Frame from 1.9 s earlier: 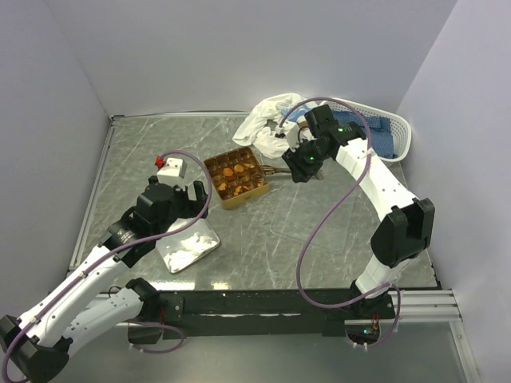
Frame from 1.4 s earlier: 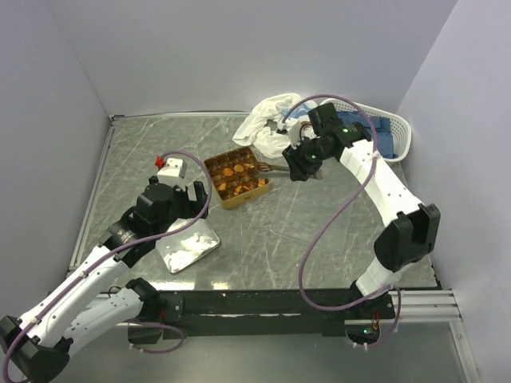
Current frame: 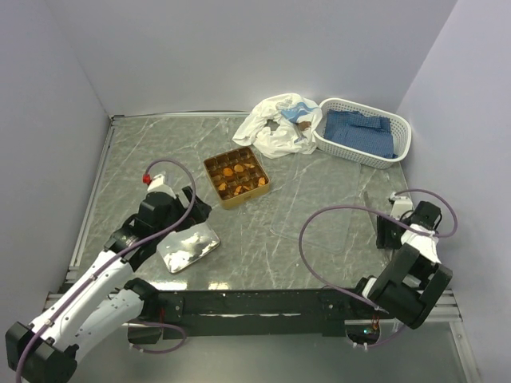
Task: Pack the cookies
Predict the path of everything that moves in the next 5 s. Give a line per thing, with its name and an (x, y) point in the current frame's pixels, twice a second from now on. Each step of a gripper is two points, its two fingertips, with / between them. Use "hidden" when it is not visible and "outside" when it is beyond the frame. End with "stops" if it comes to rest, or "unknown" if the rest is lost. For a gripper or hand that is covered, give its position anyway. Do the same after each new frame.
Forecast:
yellow bear-print tin lid: (187, 243) (187, 243) (187, 243) (186, 243) (183, 240) (188, 222) (223, 207) (245, 208) (250, 226) (248, 239) (249, 242)
robot's left gripper: (186, 215)/(209, 207) (182, 231)/(202, 215) (192, 227)/(206, 216) (207, 221)/(212, 217) (204, 223)/(204, 223) (192, 196)/(192, 196) (225, 202)/(225, 202) (244, 211)/(244, 211) (241, 241)/(241, 241) (235, 252)/(235, 252) (236, 247)/(236, 247)
robot's right gripper: (377, 243)/(395, 243) (383, 206)/(413, 202) (343, 211)/(364, 202) (342, 210)/(362, 202) (342, 210)/(362, 202) (342, 211)/(363, 202) (333, 214)/(351, 202) (310, 197)/(321, 169) (298, 224)/(292, 188) (279, 239)/(268, 208) (268, 238)/(263, 227)

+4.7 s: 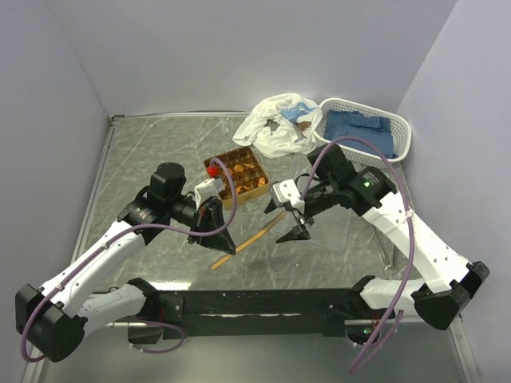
yellow bear-print tin lid: (248, 240) (249, 243) (267, 234) (287, 201) (298, 187) (291, 168) (270, 147) (237, 140) (224, 152) (224, 156) (227, 163)
robot's left gripper: (235, 251)/(235, 251) (238, 245)/(237, 245) (229, 223)/(216, 248) (202, 179)/(199, 206) (192, 126)/(191, 170) (183, 124)/(202, 144) (162, 162)/(187, 165) (156, 183)/(182, 181) (154, 186)/(179, 183) stops
robot's right gripper: (275, 241)/(264, 214) (268, 236)/(267, 234) (287, 234)/(286, 231) (298, 197)/(299, 195) (305, 185)/(306, 183) (301, 164)/(302, 162) (276, 138)/(277, 137) (244, 126)/(244, 127) (230, 138)/(230, 139) (229, 144)/(230, 144) (232, 150)/(232, 151)

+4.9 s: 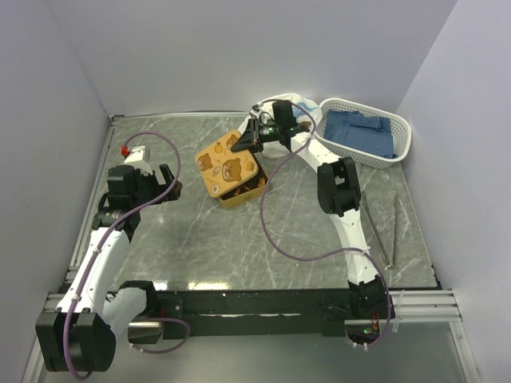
yellow bear-print tin lid: (227, 164) (231, 164) (234, 165) (236, 166) (236, 166) (237, 167) (237, 168) (239, 168) (241, 166) (244, 165) (246, 166)
robot's left gripper: (155, 188)/(180, 184) (156, 188)/(181, 185) (156, 188)/(181, 185) (156, 188)/(181, 185) (162, 193)/(186, 189) (189, 180)/(203, 175) (193, 184)/(208, 179) (189, 180)/(205, 175) (194, 188)/(208, 183) (205, 182)/(218, 178) (207, 182)/(220, 179)
robot's right gripper: (231, 150)/(232, 151) (236, 153)/(237, 154) (239, 154)/(239, 155) (242, 153)/(243, 154) (246, 152)/(247, 154) (249, 152)/(250, 153) (249, 155)/(249, 156) (251, 153)/(252, 154) (253, 151)/(254, 153) (257, 150)/(258, 152) (262, 145)/(266, 150)

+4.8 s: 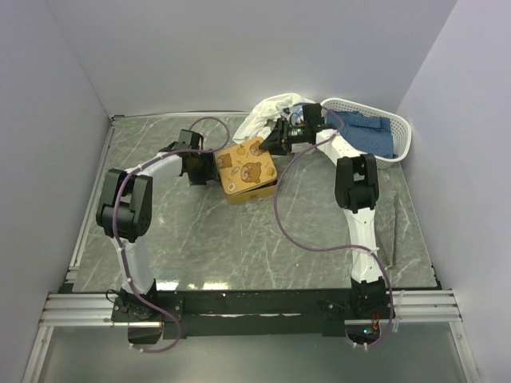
robot's left gripper: (206, 183)/(220, 180) (208, 181)/(221, 178) (207, 180)/(221, 176) (196, 174)/(211, 170) (203, 157)/(219, 153) (215, 147)/(230, 143) (227, 149)/(241, 147) (228, 154)/(242, 154) (228, 154)/(242, 154) (229, 155)/(243, 155) (231, 156)/(246, 157)
robot's right gripper: (259, 148)/(262, 152) (268, 149)/(274, 153) (272, 140)/(277, 141) (252, 153)/(257, 153) (259, 169)/(262, 168) (257, 175)/(260, 174) (255, 179)/(258, 178) (254, 181)/(258, 180) (252, 189)/(255, 187) (260, 188)/(263, 184) (272, 204)/(273, 200)

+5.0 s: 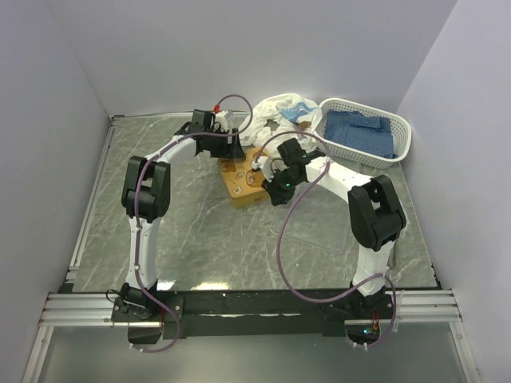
robot's left gripper: (231, 156)/(246, 157) (230, 159)/(244, 161) (230, 161)/(243, 163) (230, 162)/(244, 164) (229, 163)/(244, 165) (227, 160)/(243, 161) (211, 158)/(230, 156) (213, 148)/(219, 147) (235, 184)/(235, 184) stops
robot's right gripper: (273, 204)/(274, 201) (264, 200)/(266, 195) (264, 194)/(266, 177) (263, 196)/(261, 175) (262, 197)/(261, 183) (262, 194)/(261, 188) (261, 194)/(261, 189) (258, 194)/(258, 188) (258, 195)/(257, 190) (258, 203)/(258, 186) (252, 129)/(253, 128)

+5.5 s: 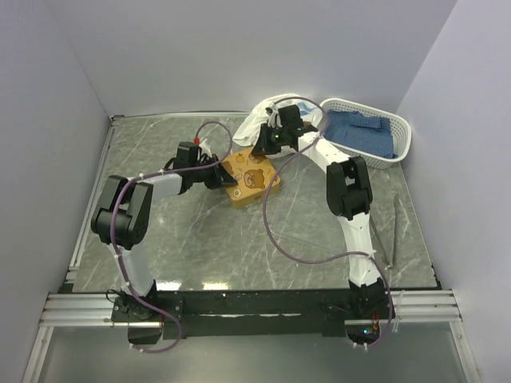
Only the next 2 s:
robot's left gripper: (235, 182)/(235, 182) (224, 163)/(229, 161) (226, 165)/(228, 164) (178, 131)/(201, 132) (167, 170)/(191, 172)
robot's right gripper: (253, 153)/(254, 154) (263, 138)/(269, 135) (295, 183)/(300, 177) (332, 183)/(359, 168) (380, 169)/(415, 174)

